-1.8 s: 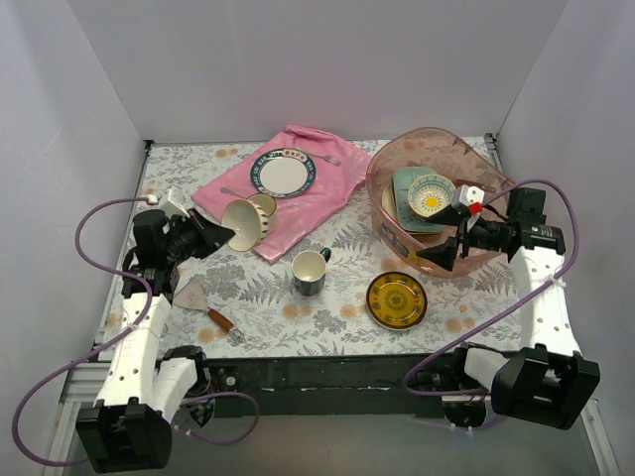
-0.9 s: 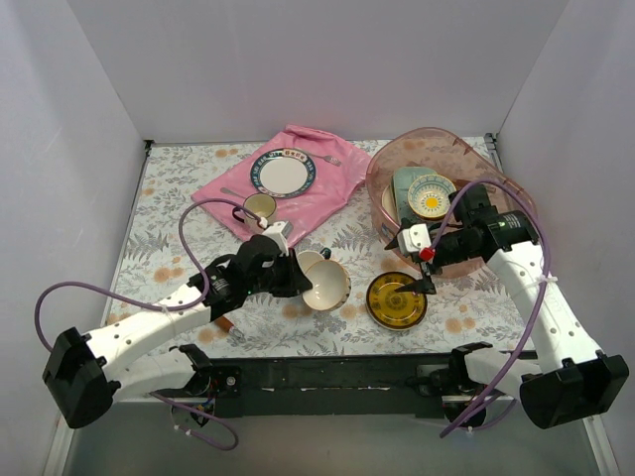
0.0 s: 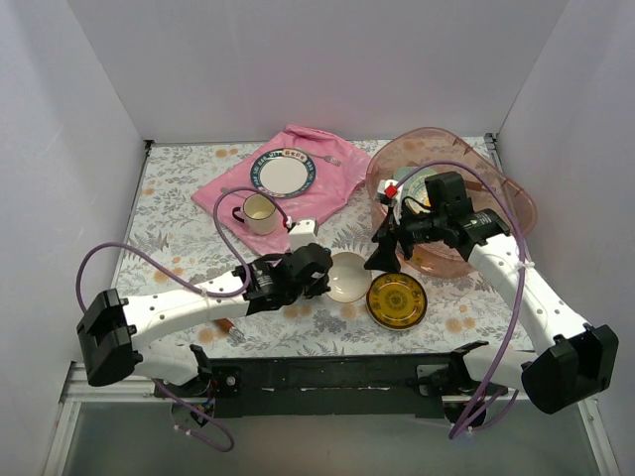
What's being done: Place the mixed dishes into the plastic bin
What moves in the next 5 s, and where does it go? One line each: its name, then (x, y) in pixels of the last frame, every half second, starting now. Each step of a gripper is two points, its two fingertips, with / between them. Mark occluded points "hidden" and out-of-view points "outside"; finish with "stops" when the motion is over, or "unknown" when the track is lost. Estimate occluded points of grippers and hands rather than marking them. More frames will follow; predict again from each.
cream bowl with patterned outside: (347, 277) (355, 268) (362, 262) (407, 218) (466, 192) (483, 196) (453, 191) (434, 188) (432, 192) stops
robot's left gripper: (325, 277)/(327, 277) (332, 269)/(334, 268) (335, 268)/(341, 267) (325, 260)/(360, 260) (317, 266)/(351, 272) (318, 275)/(351, 283) (325, 279)/(358, 287) (327, 281)/(360, 288) (332, 286)/(364, 294) (343, 296)/(374, 305) (357, 298)/(388, 306)
robot's right gripper: (363, 265)/(370, 241) (366, 250)/(371, 242) (369, 244)/(369, 244) (391, 221)/(391, 221) (494, 164)/(494, 164) (504, 188)/(504, 188) (468, 185)/(468, 185) (449, 179)/(449, 179) (448, 179)/(450, 178) (447, 171)/(457, 166) (441, 182)/(452, 176)

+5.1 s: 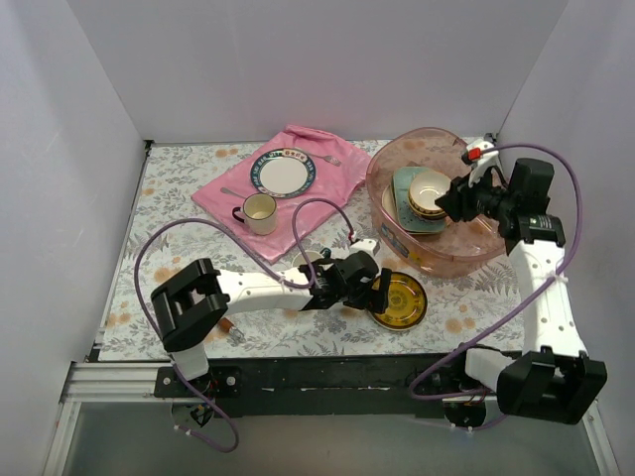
yellow patterned plate: (397, 300) (396, 300) (394, 300) (392, 300) (393, 305) (393, 305) (393, 307) (392, 310) (388, 310) (382, 307) (386, 301)
robot's left gripper: (356, 296)/(386, 303) (360, 294)/(374, 299) (361, 294)/(366, 296) (359, 295)/(366, 298) (362, 293)/(364, 294) (356, 292)/(372, 297) (356, 298)/(367, 301) (361, 299)/(364, 300) (361, 296)/(364, 297) (357, 292)/(360, 293) (360, 290)/(363, 290)
robot's right gripper: (435, 200)/(446, 193) (432, 219)/(443, 211) (434, 218)/(444, 210) (435, 217)/(445, 210) (436, 217)/(446, 209) (435, 217)/(446, 210) (435, 218)/(446, 210) (435, 218)/(446, 210) (427, 235)/(439, 222) (415, 269)/(421, 248) (397, 314)/(393, 289)

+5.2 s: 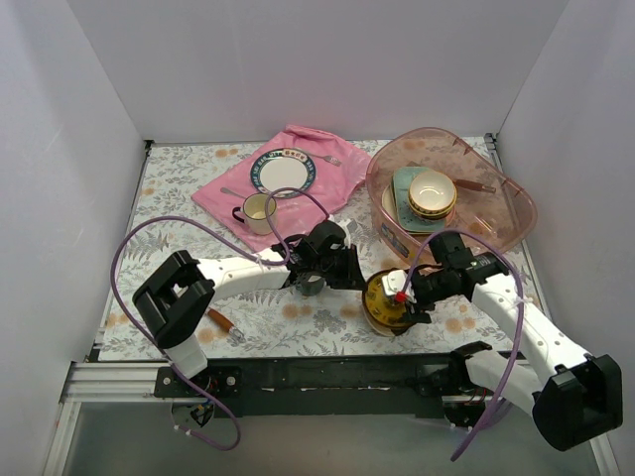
yellow patterned plate: (389, 298) (389, 298) (392, 291) (394, 285) (392, 279) (386, 272) (385, 248) (404, 207) (455, 166) (484, 170) (475, 209)
robot's left gripper: (364, 288)/(367, 288) (364, 287)/(367, 286) (366, 283)/(368, 283) (367, 280)/(369, 279) (366, 276)/(368, 275) (356, 266)/(374, 259) (305, 236)/(335, 233) (272, 248)/(304, 247) (268, 259)/(299, 260) (269, 264)/(299, 266) (275, 265)/(304, 268)
robot's right gripper: (396, 321)/(389, 294) (401, 326)/(391, 298) (401, 330)/(394, 303) (400, 316)/(398, 299) (400, 306)/(400, 306) (395, 296)/(395, 296) (396, 276)/(396, 276) (411, 229)/(411, 229) (456, 186)/(456, 186) (488, 185)/(488, 185) (472, 220)/(472, 220)

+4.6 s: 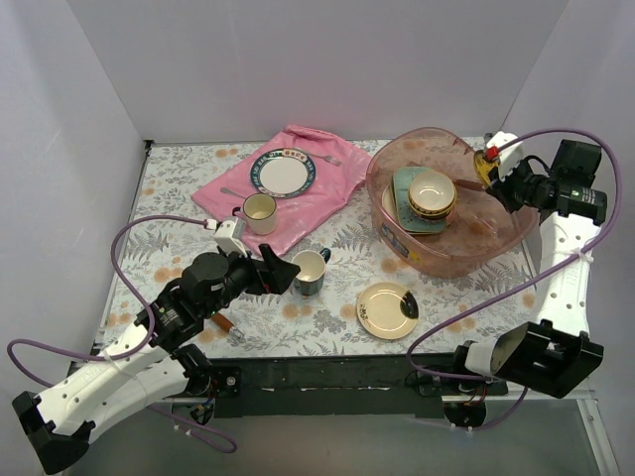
yellow patterned plate: (487, 172) (473, 215) (471, 228) (470, 234) stops
cream plate with dark patch: (387, 310) (387, 310) (387, 310) (387, 310) (387, 310) (387, 310) (390, 311) (394, 314) (397, 303) (393, 286) (386, 271)
robot's left gripper: (270, 264)/(299, 266) (276, 265)/(305, 269) (295, 275)/(321, 281) (340, 291)/(367, 302) (350, 308)/(380, 320) (349, 310)/(374, 315) (358, 309)/(365, 310) (366, 307)/(369, 307) (370, 295)/(373, 296) (360, 273)/(362, 274) (352, 262)/(354, 262)
robot's right gripper: (486, 188)/(486, 188) (471, 225)/(471, 225) (467, 240)/(467, 240) (461, 247)/(466, 241) (458, 227)/(467, 217) (438, 249)/(448, 233) (434, 256)/(444, 240) (433, 261)/(442, 244) (429, 267)/(437, 249) (424, 257)/(432, 238) (418, 247)/(426, 232)

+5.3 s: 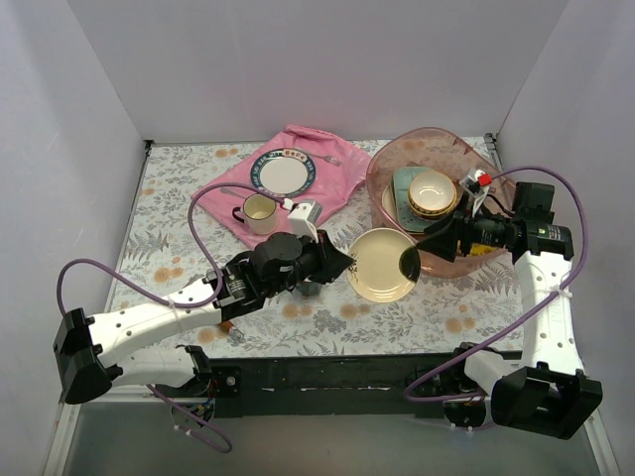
cream plate with dark patch: (383, 265) (379, 261) (381, 254) (396, 237) (438, 209) (470, 200) (487, 201) (489, 210) (483, 219) (479, 228) (478, 230)
robot's left gripper: (349, 258)/(352, 259) (346, 255)/(348, 255) (346, 250)/(348, 250) (320, 245)/(353, 251) (258, 234)/(295, 241) (247, 242)/(283, 249) (244, 241)/(280, 247) stops
robot's right gripper: (416, 243)/(423, 230) (410, 238)/(417, 229) (400, 238)/(400, 238) (414, 221)/(414, 221) (468, 194)/(468, 194) (496, 193)/(496, 193) (515, 193)/(515, 193) (515, 201)/(515, 201) (504, 209)/(504, 209) (499, 218)/(502, 218) (488, 220)/(505, 217)

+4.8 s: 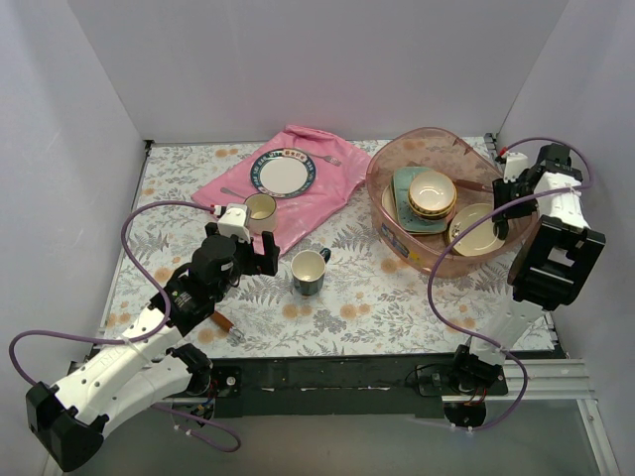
dark green mug: (310, 272) (310, 272) (310, 272) (310, 272) (310, 272) (310, 272) (310, 272) (310, 272) (312, 275) (332, 279) (356, 277)
robot's left gripper: (242, 241)/(278, 247) (242, 241)/(279, 247) (246, 243)/(282, 251) (257, 247)/(290, 253) (275, 257)/(301, 257) (291, 269)/(315, 266) (288, 272)/(315, 266) (288, 268)/(300, 265) (293, 271)/(295, 271) (310, 267)/(312, 268) (339, 266)/(342, 267)
robot's right gripper: (494, 220)/(503, 218) (487, 217)/(510, 212) (488, 205)/(513, 197) (455, 212)/(478, 202) (428, 247)/(445, 232) (428, 247)/(447, 230) (428, 247)/(447, 230) (428, 247)/(447, 230) (428, 247)/(447, 230) (429, 249)/(446, 228) (420, 241)/(435, 212)

